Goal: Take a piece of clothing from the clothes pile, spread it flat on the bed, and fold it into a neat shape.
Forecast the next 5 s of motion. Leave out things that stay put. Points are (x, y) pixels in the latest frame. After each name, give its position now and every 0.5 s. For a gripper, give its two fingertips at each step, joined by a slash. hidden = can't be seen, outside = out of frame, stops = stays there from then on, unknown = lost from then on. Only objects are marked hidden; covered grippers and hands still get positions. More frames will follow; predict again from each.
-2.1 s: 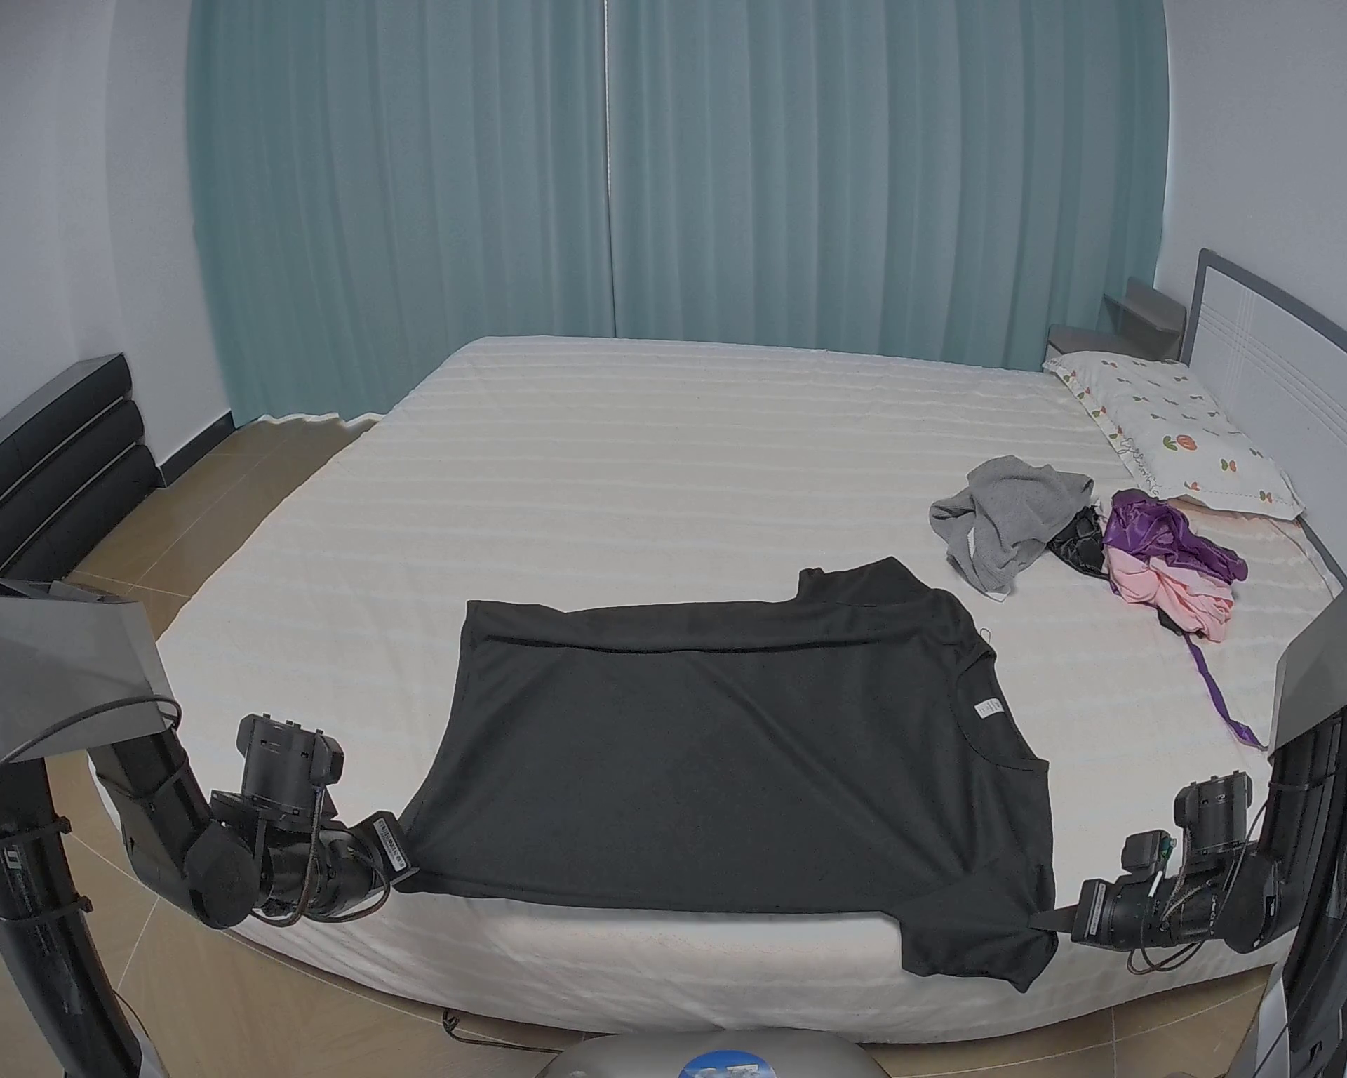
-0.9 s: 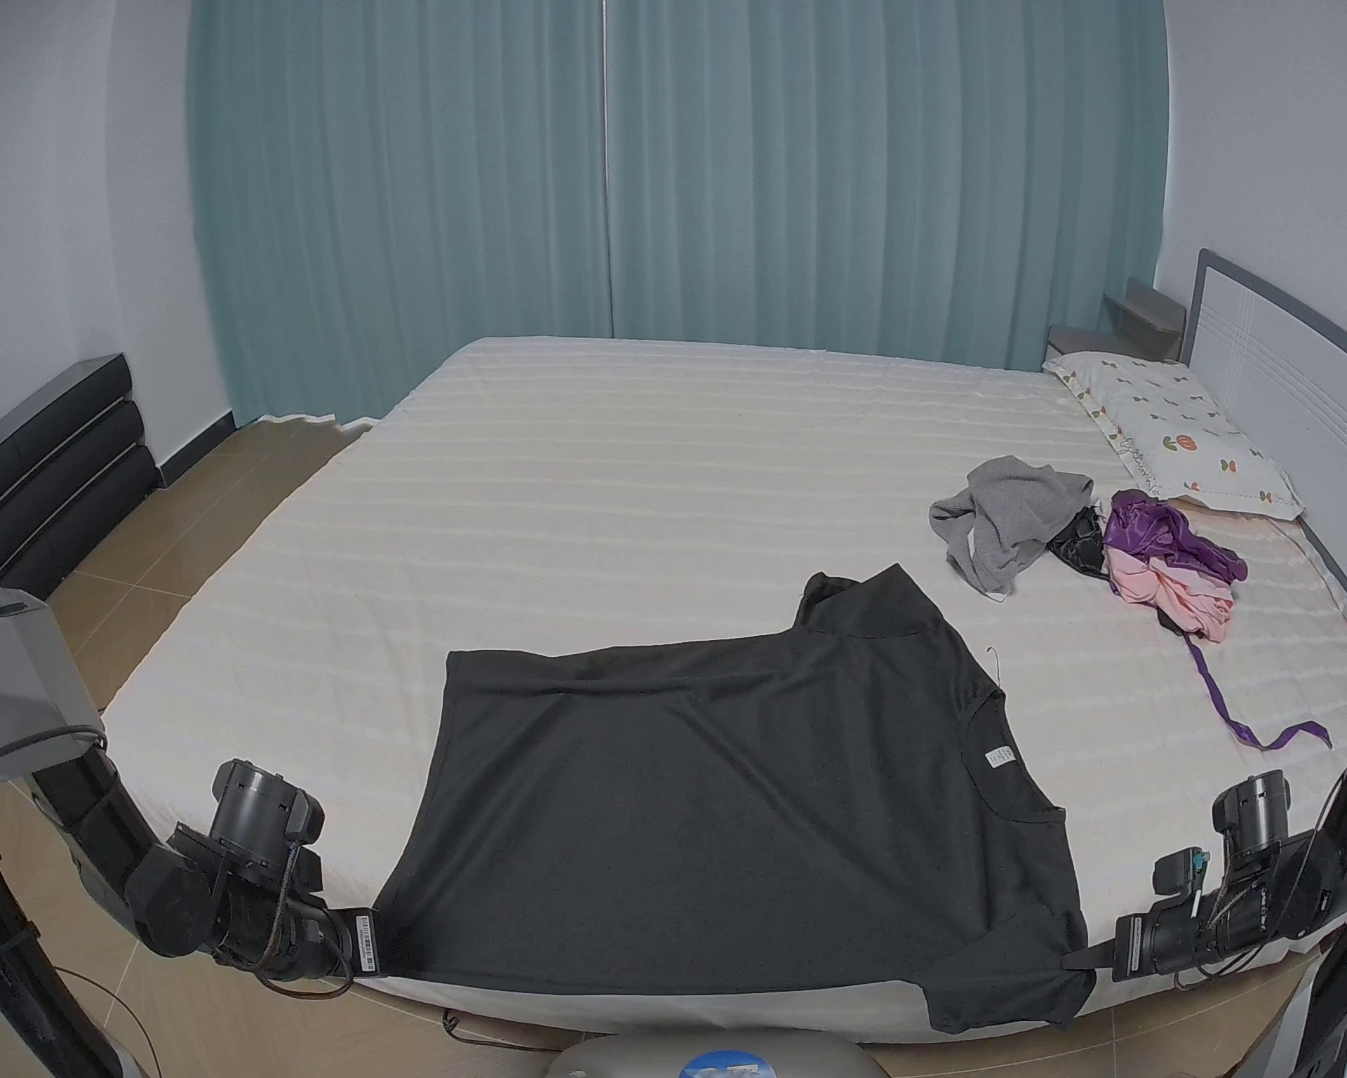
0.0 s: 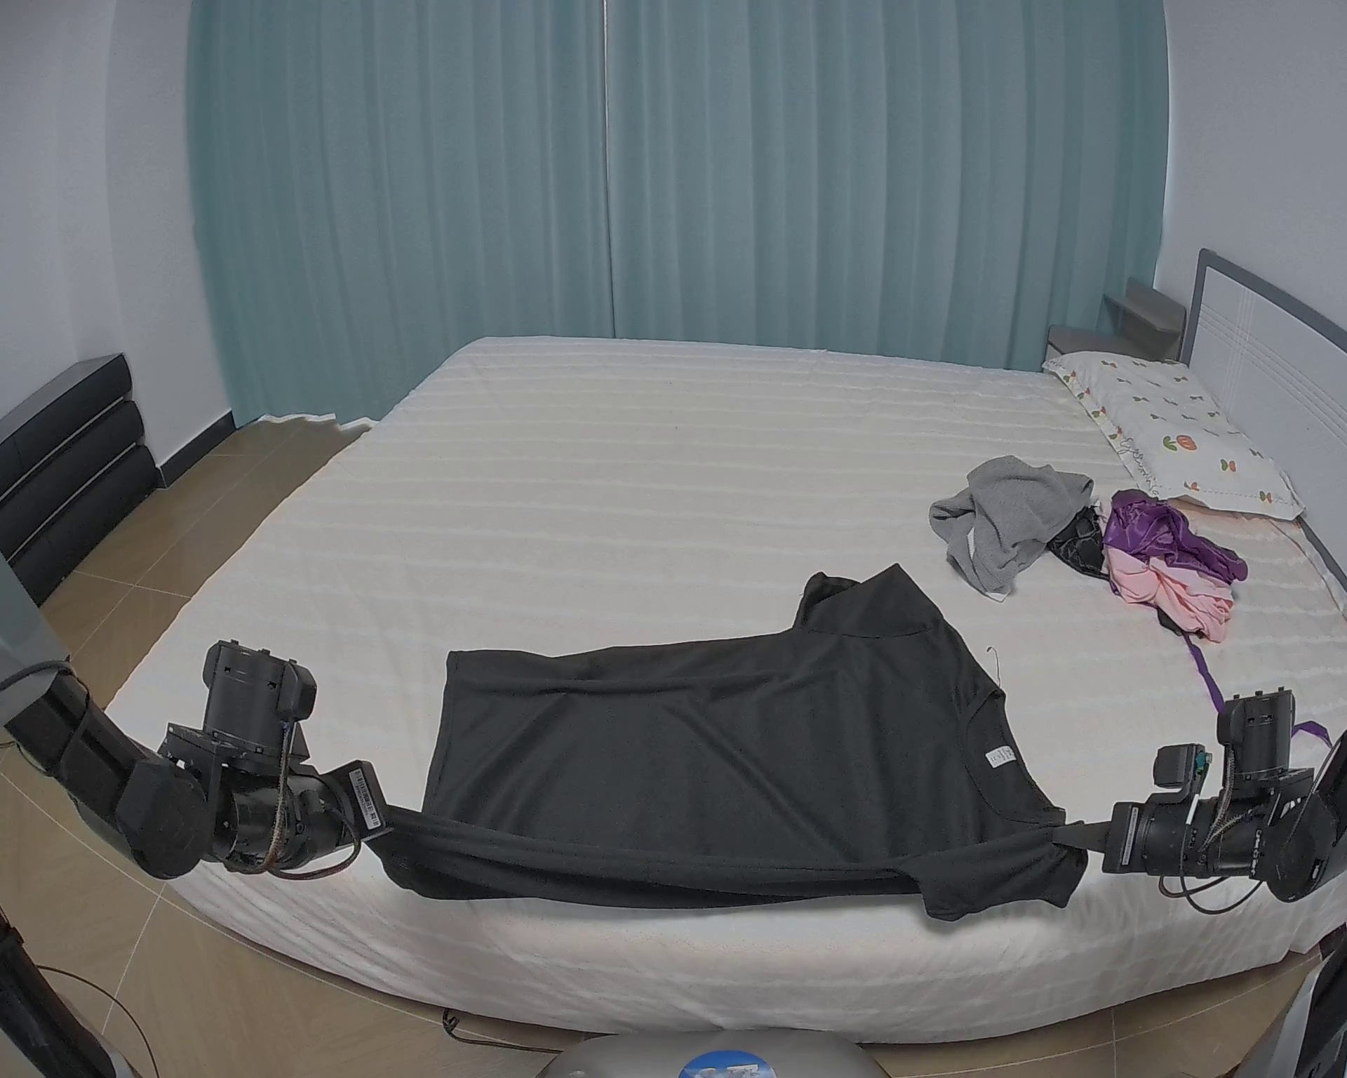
black T-shirt: (754, 769) (754, 772) (752, 774) (750, 772) (747, 771) (747, 769) (747, 769) (747, 769) (741, 771) (734, 773) (727, 777)
robot's left gripper: (371, 818)/(378, 816) (366, 866)/(373, 864) (382, 822)/(388, 819) (402, 791)/(408, 787) (396, 781)/(402, 777) (410, 780)/(415, 776) (428, 781)/(441, 770) (394, 801)/(457, 739) (382, 799)/(439, 730) stops
robot's right gripper: (1057, 836)/(1061, 836) (1073, 840)/(1076, 841) (1068, 819)/(1071, 819) (1039, 784)/(1043, 785) (1022, 784)/(1025, 785) (1016, 768)/(1020, 769) (991, 765)/(1008, 770) (968, 751)/(1019, 790) (980, 733)/(1020, 790) stops

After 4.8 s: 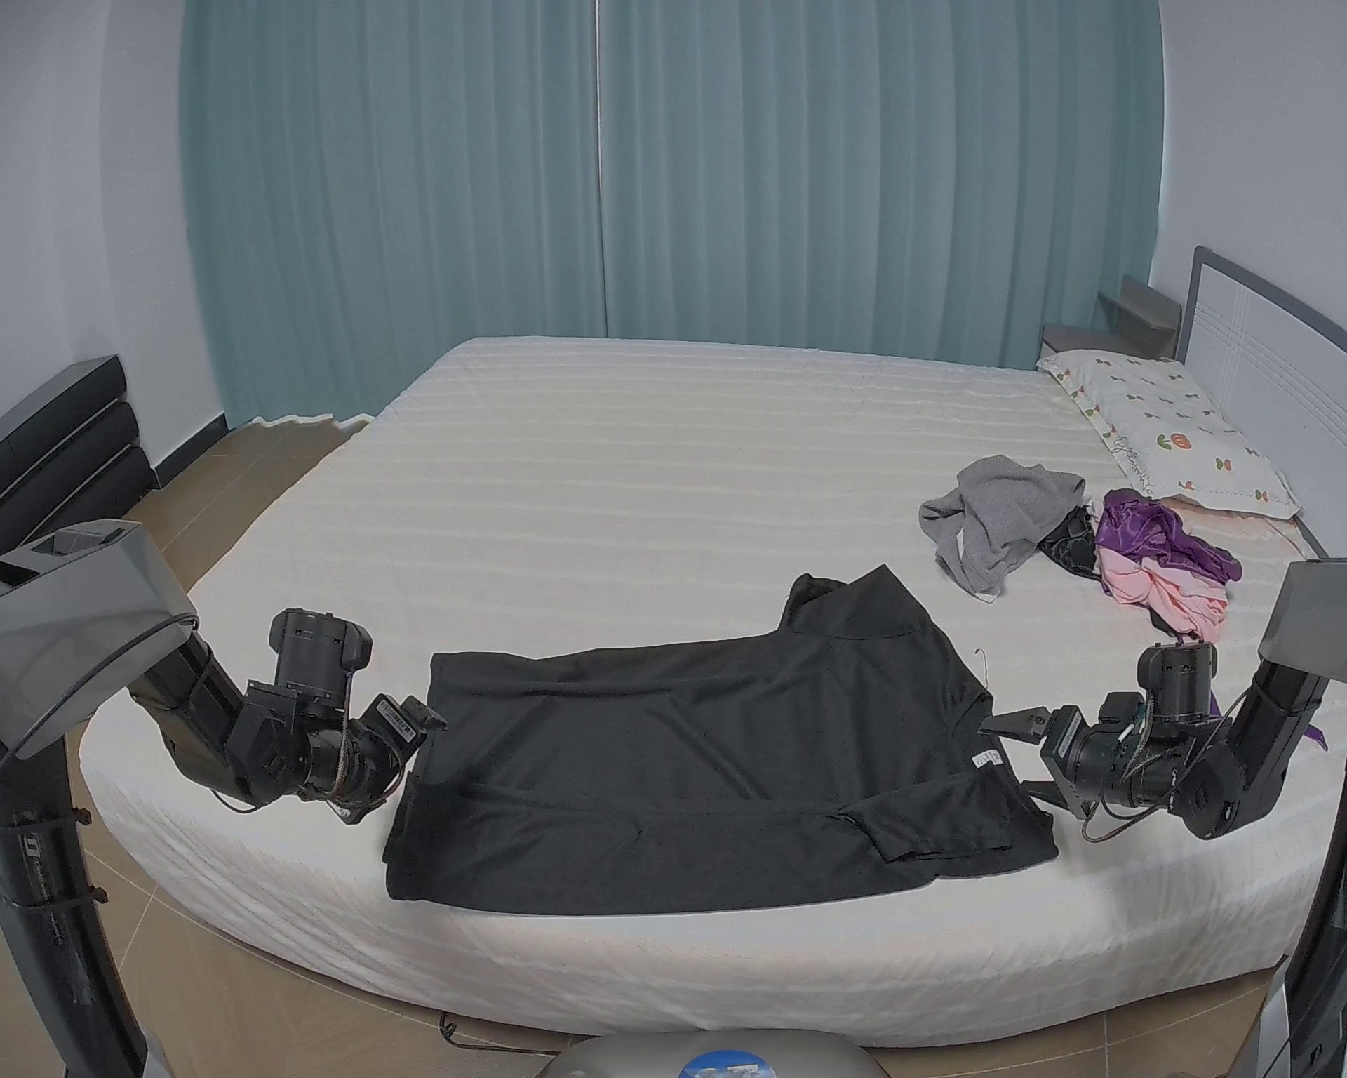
black T-shirt: (730, 775) (722, 780) (720, 798) stops
robot's left gripper: (384, 798)/(442, 728) (389, 791)/(441, 714) (392, 802)/(453, 733) (383, 820)/(455, 768) (384, 823)/(447, 779) (398, 812)/(403, 808) (387, 810)/(392, 806) (380, 804)/(385, 801) (379, 800)/(384, 796) (376, 799)/(381, 795) (357, 796)/(362, 792)
robot's right gripper: (986, 728)/(1025, 786) (986, 728)/(1025, 786) (984, 732)/(1023, 789) (982, 735)/(1022, 792) (982, 737)/(1022, 793) (982, 736)/(1023, 791) (968, 756)/(1019, 789) (943, 788)/(999, 816) (933, 782)/(990, 811) (967, 796)/(970, 798) (994, 807)/(997, 809)

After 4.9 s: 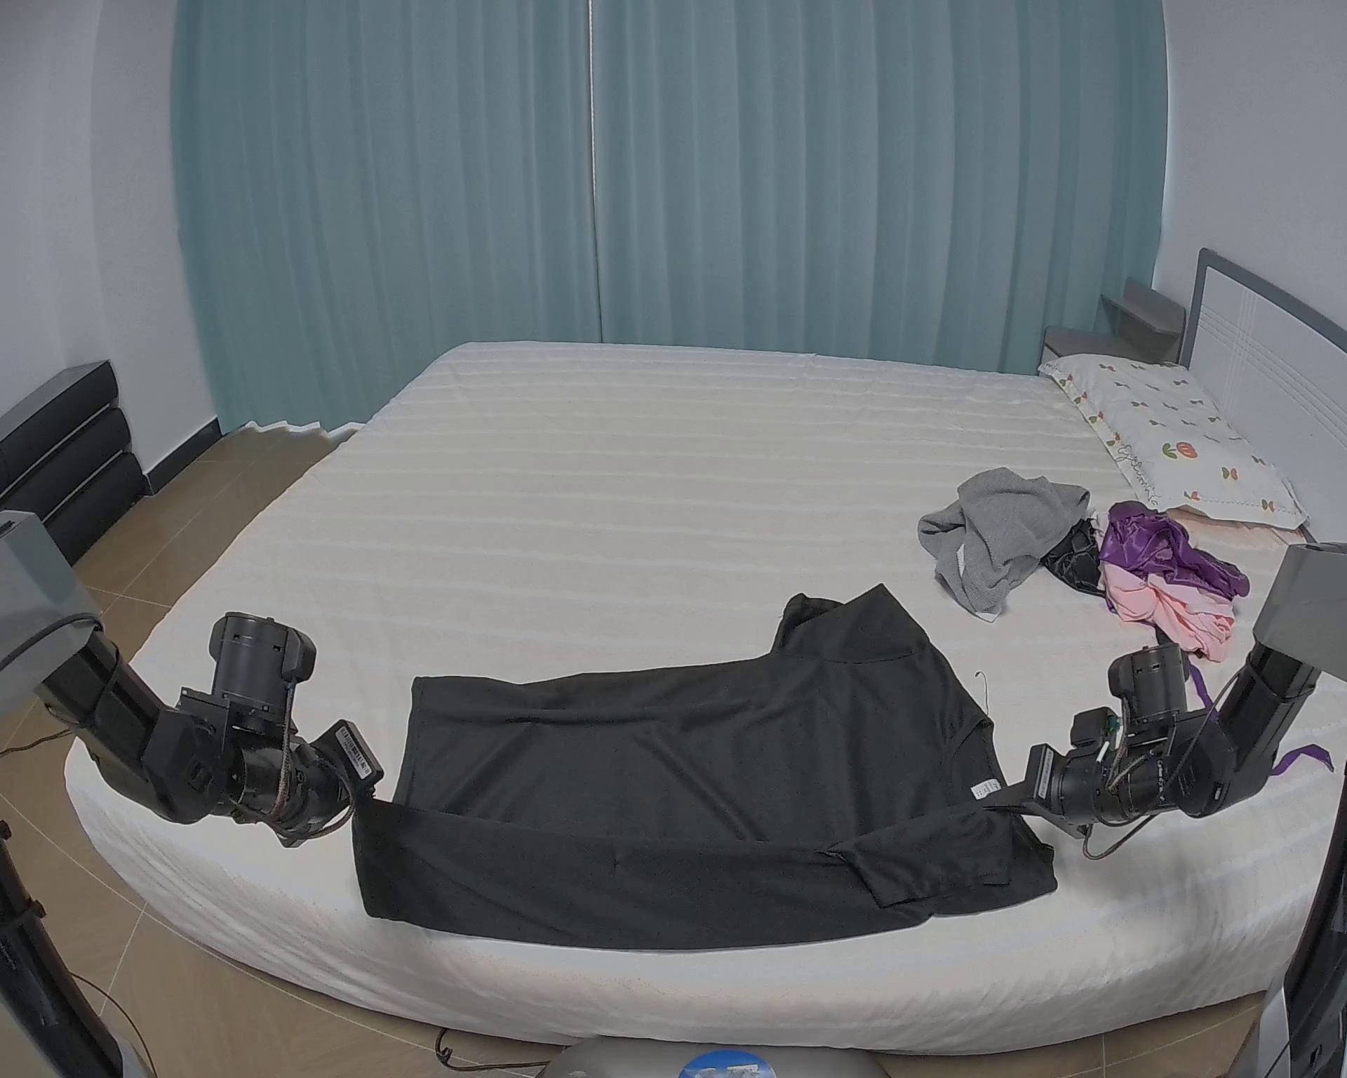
robot's left gripper: (364, 794)/(368, 789) (351, 826)/(355, 822) (350, 845)/(355, 841) (333, 884)/(338, 880) (331, 906)/(335, 902) (349, 857)/(354, 853) (371, 822)/(376, 818) (383, 821)/(387, 818) (357, 848)/(418, 799) (340, 829)/(398, 762) (340, 813)/(393, 742)
robot's right gripper: (986, 802)/(989, 804) (1037, 796)/(1039, 798) (1059, 806)/(1062, 808) (1069, 844)/(1072, 846) (1071, 857)/(1074, 859) (1053, 816)/(1056, 818) (1020, 789)/(1023, 791) (999, 780)/(1002, 782) (964, 769)/(1017, 802) (969, 744)/(1014, 795) (969, 744)/(1012, 800)

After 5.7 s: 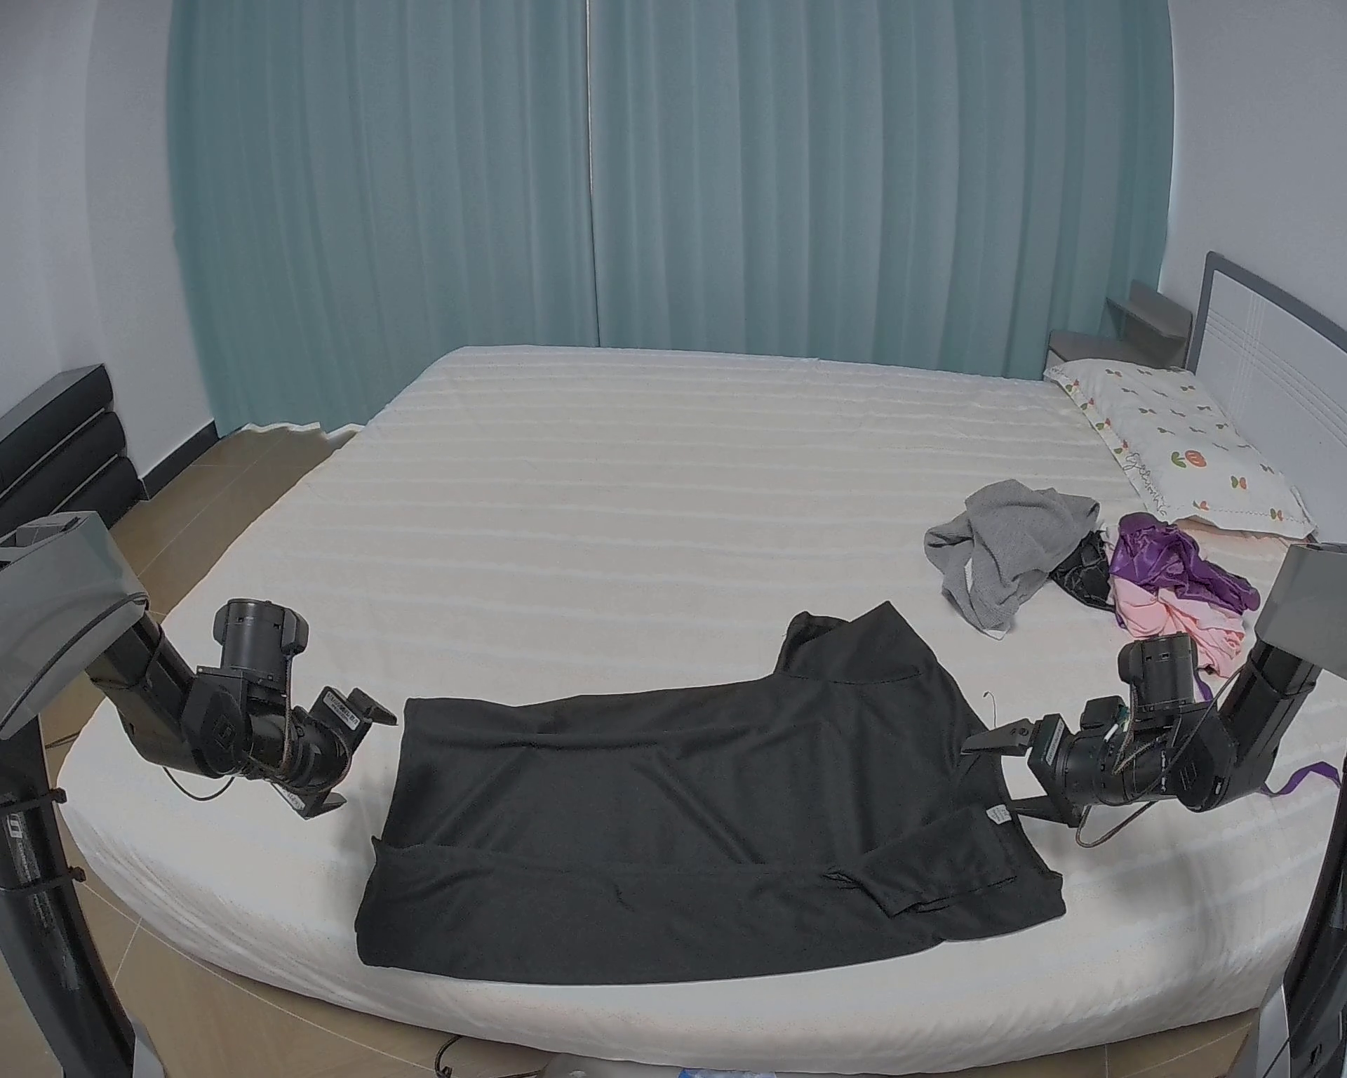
robot's left gripper: (344, 798)/(393, 723) (346, 788)/(390, 710) (352, 756)/(399, 681) (380, 693)/(431, 630) (404, 704)/(449, 658) (404, 694)/(407, 691) (392, 682)/(395, 679) stops
robot's right gripper: (966, 750)/(1009, 805) (964, 751)/(1007, 806) (964, 751)/(1007, 806) (962, 755)/(1006, 810) (958, 755)/(1002, 809) (957, 756)/(1002, 810) (958, 739)/(1002, 793) (921, 661)/(975, 705) (893, 637)/(952, 667) (924, 667)/(928, 669) (954, 680)/(957, 681)

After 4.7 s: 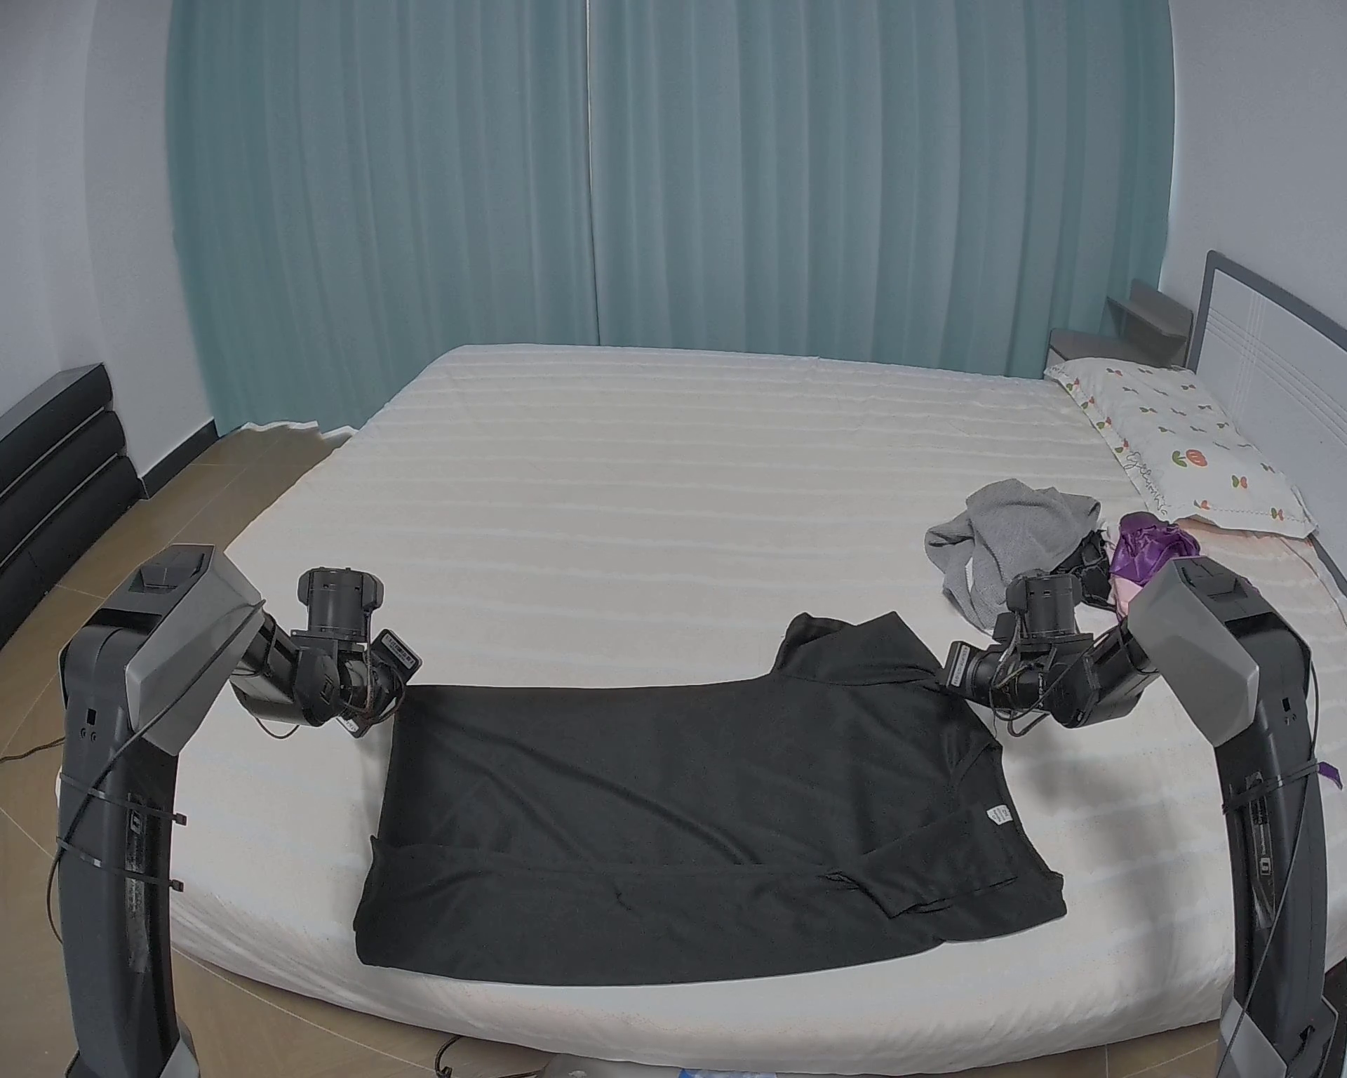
robot's left gripper: (395, 686)/(398, 682) (395, 686)/(398, 682) (394, 685)/(397, 682) (394, 685)/(397, 682) (393, 678)/(395, 675) (388, 666)/(391, 662) (390, 667)/(392, 663) (390, 668)/(393, 664) (383, 655)/(386, 651) stops
robot's right gripper: (940, 678)/(943, 679) (953, 687)/(960, 690) (901, 647)/(962, 667) (904, 652)/(944, 668) (935, 642)/(938, 644) (926, 634)/(947, 648) (905, 659)/(935, 674) (933, 657)/(937, 658) (951, 604)/(955, 606) stops

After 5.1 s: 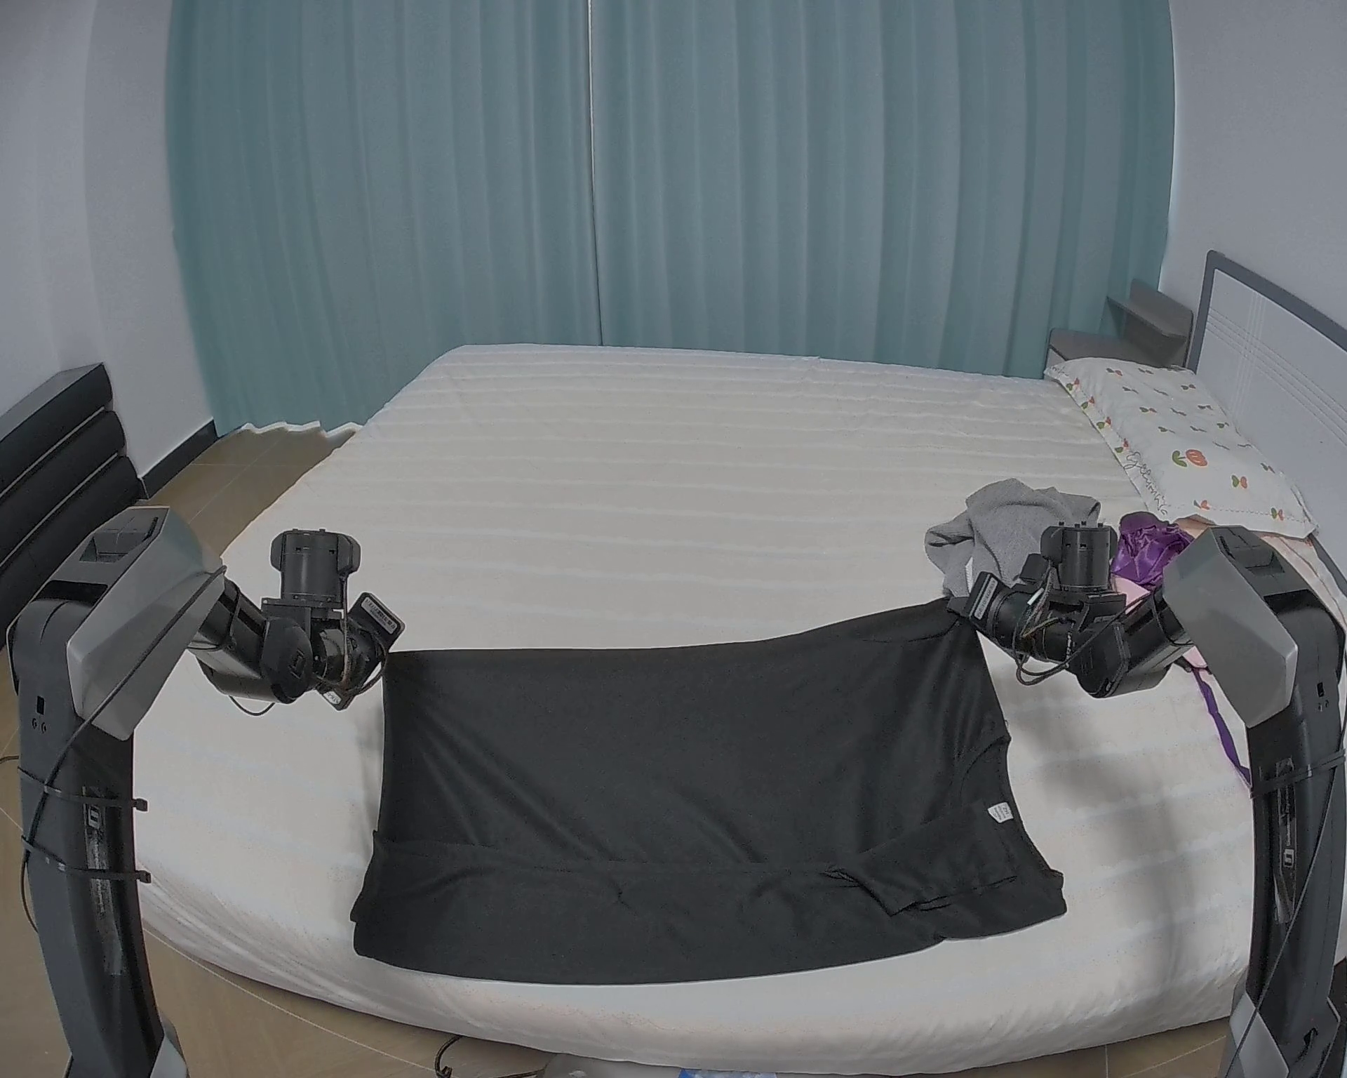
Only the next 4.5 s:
black T-shirt: (707, 800) (709, 812) (712, 839) (714, 855) stops
robot's left gripper: (379, 652)/(382, 649) (375, 677)/(378, 673) (377, 734)/(380, 731) (385, 803)/(389, 800) (375, 813)/(379, 810) (365, 862)/(416, 825) (350, 810)/(413, 750) (370, 805)/(431, 752) (382, 768)/(385, 765) (382, 765)/(387, 760)
robot's right gripper: (956, 606)/(959, 609) (975, 632)/(979, 635) (984, 689)/(987, 691) (998, 749)/(1002, 751) (1005, 759)/(1009, 761) (978, 769)/(1026, 789) (974, 717)/(1023, 754) (964, 719)/(1013, 756) stops

